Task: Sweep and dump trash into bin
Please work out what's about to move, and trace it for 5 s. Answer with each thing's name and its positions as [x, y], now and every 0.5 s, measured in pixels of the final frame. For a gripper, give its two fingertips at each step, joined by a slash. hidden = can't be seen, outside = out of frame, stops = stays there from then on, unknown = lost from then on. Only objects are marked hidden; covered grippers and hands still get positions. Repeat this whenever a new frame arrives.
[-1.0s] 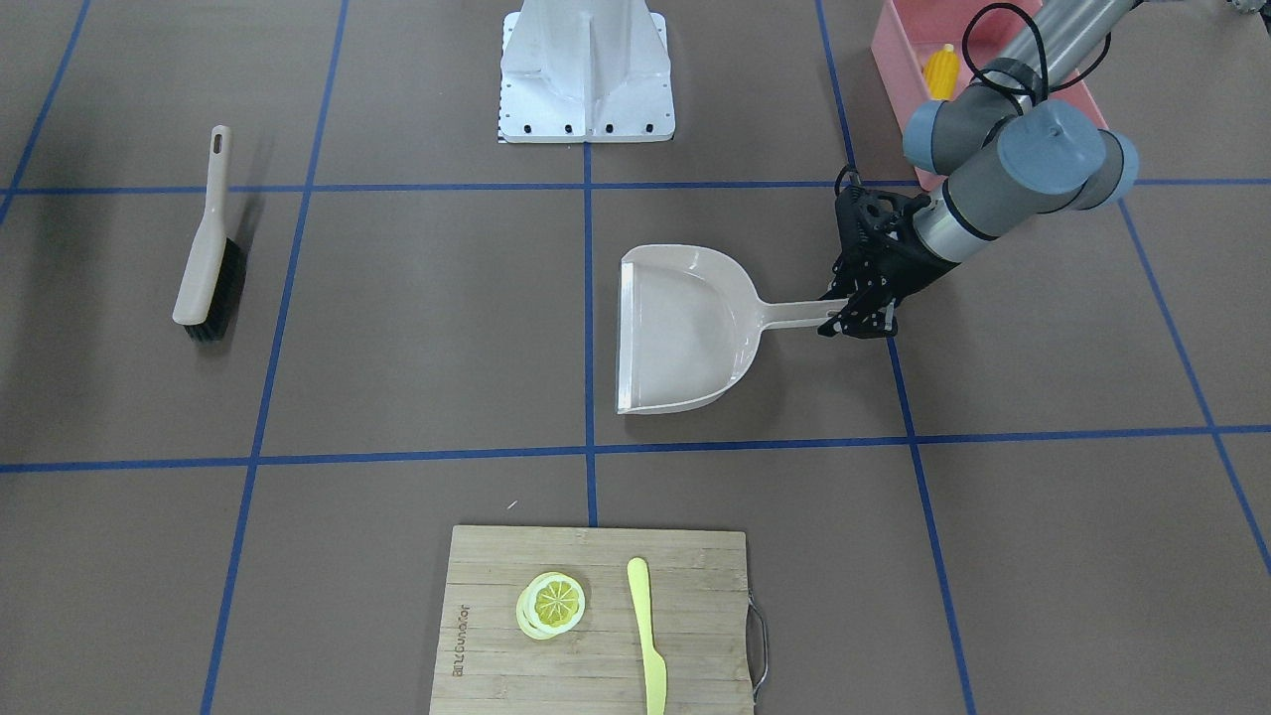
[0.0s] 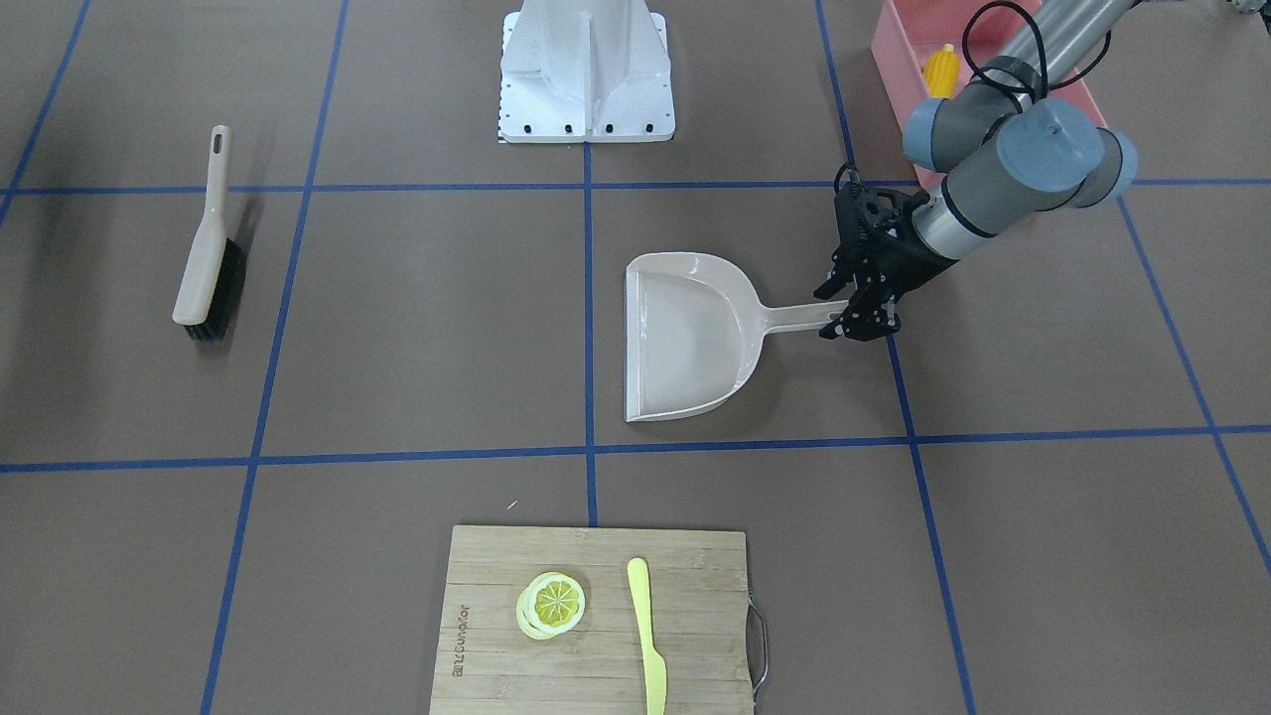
robot's left gripper: [821, 337]/[816, 304] [838, 325]/[828, 266] [965, 341]/[930, 277] [1178, 343]/[1107, 287] outside/[1254, 269] outside outside stops

